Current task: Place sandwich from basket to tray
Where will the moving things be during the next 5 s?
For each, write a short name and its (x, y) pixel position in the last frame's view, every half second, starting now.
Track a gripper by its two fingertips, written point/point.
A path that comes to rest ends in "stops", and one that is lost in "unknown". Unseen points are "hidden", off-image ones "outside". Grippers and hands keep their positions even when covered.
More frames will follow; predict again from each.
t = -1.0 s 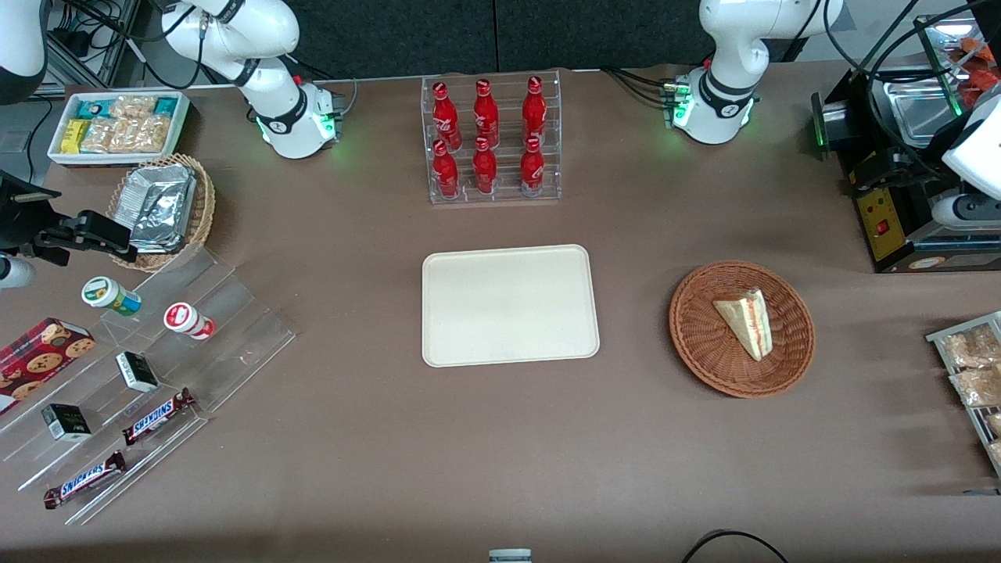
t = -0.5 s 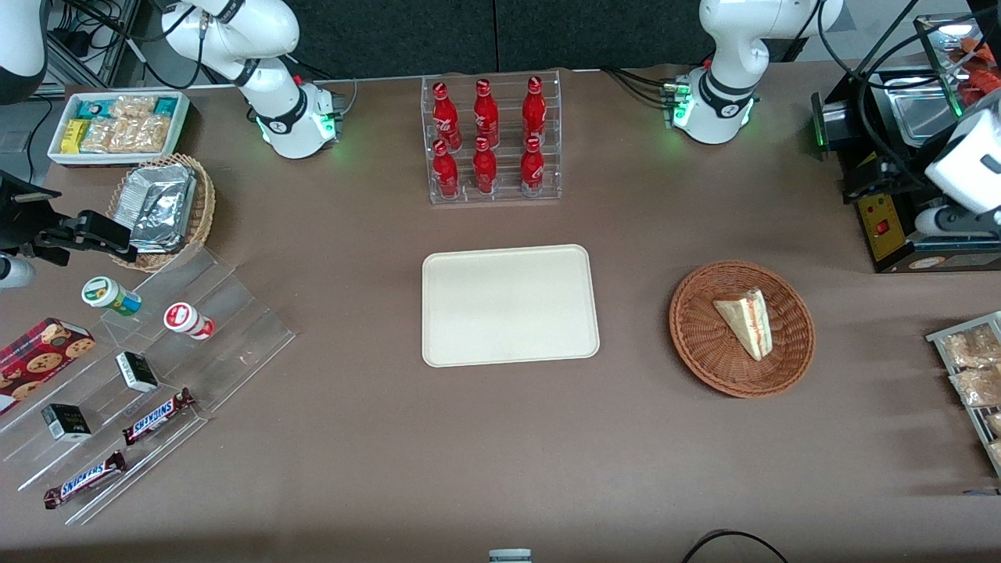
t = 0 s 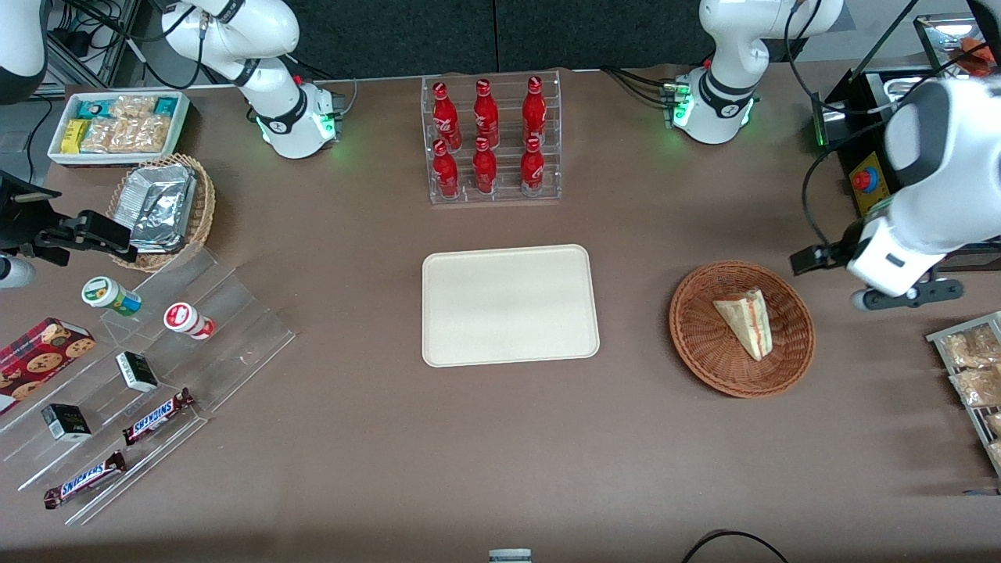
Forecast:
triangular sandwich: (748, 322) (748, 322) (748, 322) (748, 322) (749, 324) (756, 308) (661, 287) (558, 285) (512, 293) (505, 294) (504, 294)
gripper: (797, 270)/(851, 261) (757, 300)/(797, 282) (742, 306)/(780, 288) (731, 312)/(766, 295) (743, 316)/(756, 309) (757, 293)/(764, 290) (656, 261)/(664, 259) (551, 259)/(558, 257) (506, 273)/(513, 272) (500, 278)/(507, 277) (496, 279)/(511, 278)

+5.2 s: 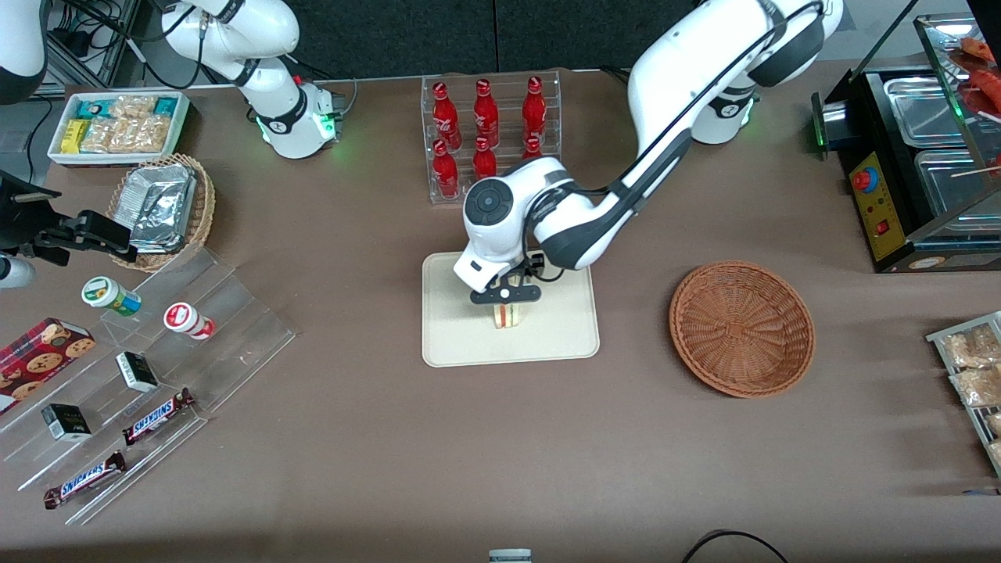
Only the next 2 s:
gripper: (496, 281)/(525, 278) (535, 278)/(584, 264) (654, 256)/(711, 238) (727, 216)/(792, 205) (832, 172)/(901, 171)

